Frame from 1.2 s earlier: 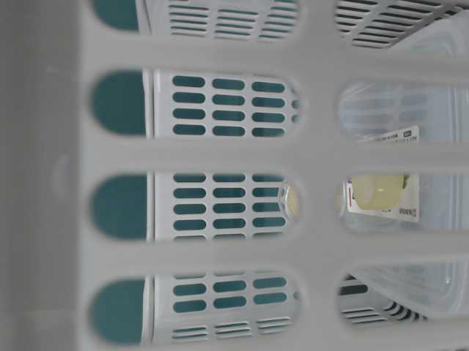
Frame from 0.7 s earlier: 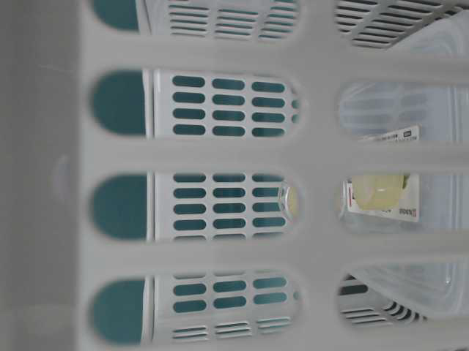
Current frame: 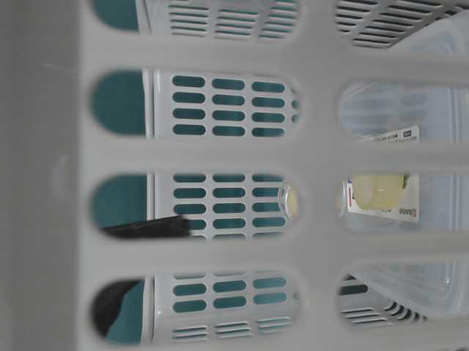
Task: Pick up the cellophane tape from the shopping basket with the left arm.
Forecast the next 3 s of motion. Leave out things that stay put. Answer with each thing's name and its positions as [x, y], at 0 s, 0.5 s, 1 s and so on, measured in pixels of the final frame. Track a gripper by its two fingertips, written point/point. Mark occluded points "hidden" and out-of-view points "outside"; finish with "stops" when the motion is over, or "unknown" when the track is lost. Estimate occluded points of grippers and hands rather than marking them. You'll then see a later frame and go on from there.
yellowish cellophane tape roll: [377, 184] [377, 184] [377, 184] [381, 185] [329, 184] hidden hidden
black robot gripper: [190, 227]/[183, 220] [292, 198]/[273, 196] [375, 181]/[348, 181] [408, 181]/[385, 180] [354, 177]/[339, 178] outside outside

